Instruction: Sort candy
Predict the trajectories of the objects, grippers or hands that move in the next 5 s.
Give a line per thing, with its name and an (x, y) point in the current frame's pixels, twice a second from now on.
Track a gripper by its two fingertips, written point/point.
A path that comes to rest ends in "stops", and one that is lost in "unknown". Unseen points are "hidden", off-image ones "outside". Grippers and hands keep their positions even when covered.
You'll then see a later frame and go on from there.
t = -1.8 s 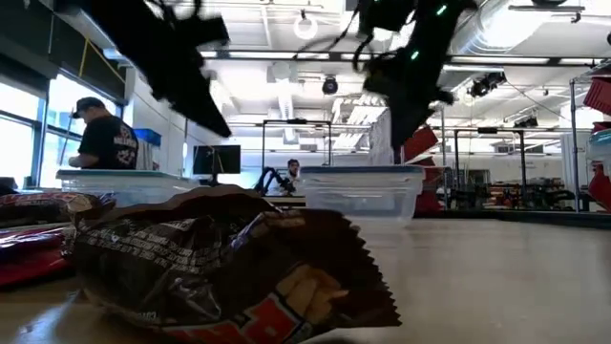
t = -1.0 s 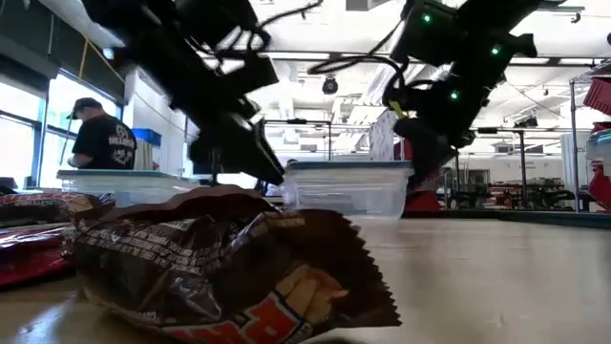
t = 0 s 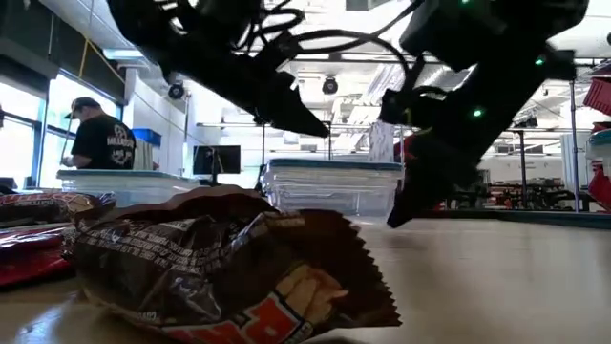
clear plastic container: (331, 195) (331, 195) (323, 195) (323, 195) (323, 195) (321, 195) (315, 195) (312, 195) (315, 195) stops
clear lid with blue rim: (333, 166) (333, 166) (325, 167) (325, 167) (325, 167) (322, 167) (317, 167) (313, 166) (317, 166) stops
left gripper: (326, 137)/(329, 134) (339, 159)/(343, 155) (332, 163)/(336, 161) (332, 163)/(336, 161) (332, 163)/(336, 161) (332, 163)/(336, 161) (332, 163)/(336, 161) (329, 160)/(333, 158) (312, 150)/(316, 146) (285, 150)/(290, 146) (221, 194)/(227, 191)
right gripper: (392, 228)/(388, 224) (385, 224)/(381, 220) (370, 199)/(364, 189) (371, 198)/(364, 189) (371, 198)/(364, 188) (371, 197)/(364, 188) (370, 197)/(362, 186) (371, 193)/(363, 182) (382, 181)/(376, 170) (387, 167)/(381, 155) (365, 145)/(357, 135)

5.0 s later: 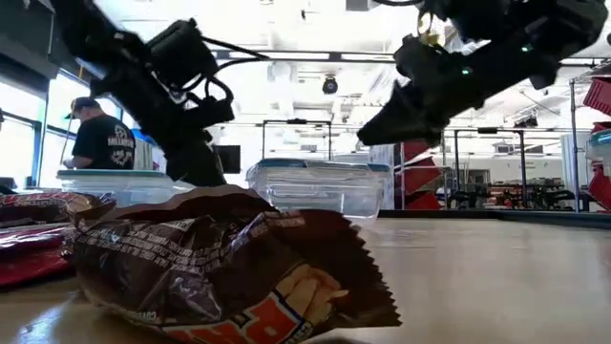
clear plastic container: (318, 195) (316, 195) (310, 194) (315, 192) (310, 194) (311, 193) (320, 194) (335, 195) (339, 197) (349, 197) (360, 198)
clear lid with blue rim: (320, 166) (318, 167) (311, 164) (315, 162) (310, 164) (311, 162) (319, 163) (334, 166) (340, 168) (350, 167) (362, 159)
left gripper: (221, 194)/(227, 191) (245, 184)/(250, 181) (241, 195)/(244, 191) (242, 192)/(246, 189) (241, 191)/(245, 187) (239, 188)/(245, 183) (196, 186)/(221, 173) (223, 192)/(239, 185) (263, 185)/(268, 180) (251, 192)/(256, 189) (264, 185)/(268, 182)
right gripper: (365, 145)/(357, 135) (316, 164)/(312, 161) (313, 161)/(309, 159) (321, 158)/(317, 155) (322, 158)/(318, 155) (312, 156)/(308, 153) (311, 157)/(307, 154) (338, 159)/(334, 156) (351, 163)/(347, 160) (359, 161)/(356, 158) (384, 153)/(380, 150)

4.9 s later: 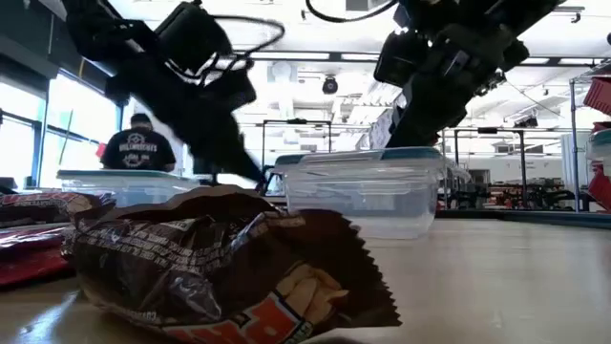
clear plastic container: (361, 198) (358, 197) (356, 197) (353, 197) (350, 197) (347, 197) (348, 197) (349, 197) (350, 197) (347, 196) (343, 196)
clear lid with blue rim: (363, 159) (360, 161) (356, 164) (353, 165) (350, 166) (347, 166) (348, 165) (351, 163) (352, 161) (348, 161) (345, 160)
left gripper: (262, 184)/(266, 182) (271, 189)/(276, 185) (281, 193)/(286, 189) (260, 189)/(264, 186) (276, 203)/(281, 198) (287, 207)/(293, 199) (281, 193)/(294, 178) (257, 173)/(287, 151) (240, 159)/(279, 133) (250, 168)/(274, 152) (259, 178)/(268, 171)
right gripper: (388, 152)/(384, 149) (368, 155)/(364, 152) (348, 159)/(344, 156) (332, 140)/(325, 136) (335, 154)/(330, 150) (337, 161)/(333, 159) (336, 159)/(332, 156) (336, 151)/(332, 148) (337, 146)/(333, 143) (340, 149)/(336, 146) (343, 152)/(338, 149)

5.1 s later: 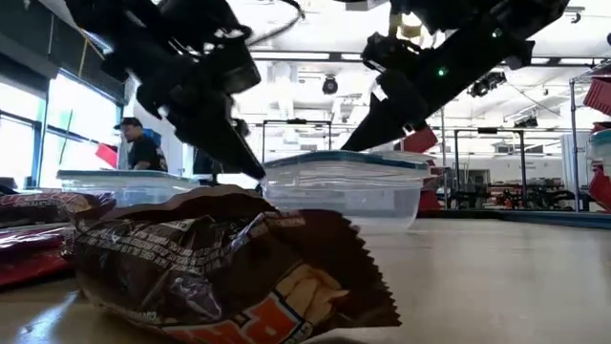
clear plastic container: (343, 196) (342, 196) (347, 196) (356, 197) (347, 197) (352, 197) (360, 197) (348, 198) (346, 198) stops
clear lid with blue rim: (345, 160) (344, 161) (348, 160) (358, 156) (349, 159) (353, 157) (361, 154) (347, 161) (344, 162) stops
left gripper: (261, 180)/(266, 175) (270, 199)/(274, 195) (272, 207)/(277, 204) (268, 200)/(273, 196) (264, 182)/(270, 176) (265, 198)/(271, 191) (282, 191)/(286, 185) (261, 137)/(294, 104) (278, 140)/(303, 115) (304, 157)/(311, 149) (297, 151)/(303, 145)
right gripper: (344, 153)/(339, 150) (338, 155)/(333, 152) (338, 154)/(334, 151) (344, 148)/(340, 145) (344, 152)/(340, 149) (351, 150)/(347, 147) (348, 146)/(345, 143) (342, 133)/(337, 127) (352, 157)/(348, 136) (366, 191)/(362, 152) (341, 179)/(343, 153)

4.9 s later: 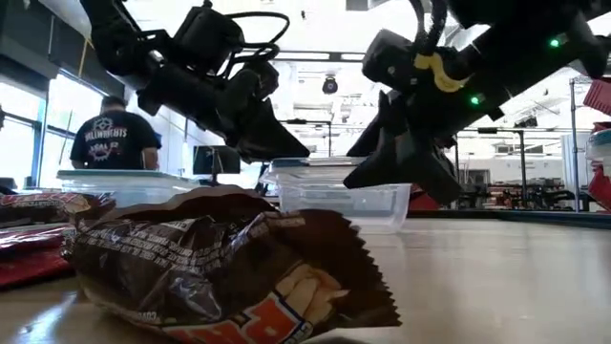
clear plastic container: (344, 198) (338, 194) (332, 194) stops
clear lid with blue rim: (342, 163) (337, 159) (333, 153) (344, 132) (386, 129) (439, 170) (462, 194) (471, 210) stops
left gripper: (305, 159)/(310, 153) (266, 122)/(272, 115) (256, 138)/(261, 131) (261, 167)/(266, 161) (258, 173)/(264, 166) (254, 179)/(260, 171) (255, 180)/(261, 172) (255, 180)/(261, 172) (245, 150)/(250, 143) (205, 150)/(210, 142) (173, 165)/(179, 156)
right gripper: (344, 183)/(347, 155) (332, 161)/(330, 148) (322, 140)/(319, 134) (335, 94)/(331, 88) (377, 74)/(373, 69) (410, 136)/(406, 131) (416, 183)/(411, 179) (415, 200)/(409, 196) (403, 181)/(398, 177) (379, 130)/(373, 122) (353, 89)/(348, 78)

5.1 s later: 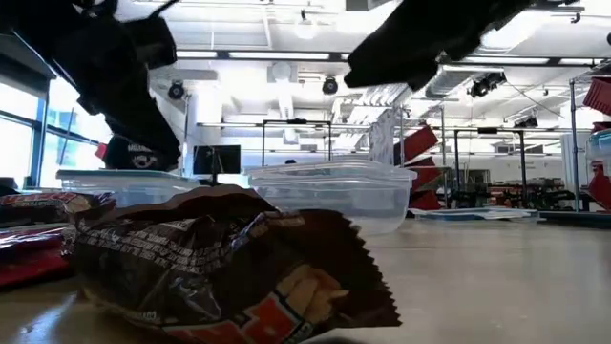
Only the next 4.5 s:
clear plastic container: (330, 198) (330, 198) (316, 200) stops
left gripper: (174, 163)/(180, 154) (160, 76)/(220, 53) (149, 46)/(195, 8) (118, 38)/(145, 6) (103, 29)/(116, 4) (112, 18)/(121, 4) (121, 7)/(126, 3) (126, 12)/(136, 3) (129, 15)/(143, 2) (131, 17)/(148, 1)
right gripper: (349, 87)/(346, 76) (349, 183)/(342, 171) (313, 173)/(296, 168) (282, 134)/(264, 120) (252, 128)/(235, 110) (225, 171)/(209, 158) (198, 214)/(183, 206) (209, 188)/(197, 181) (222, 159)/(212, 151) (230, 141)/(221, 134)

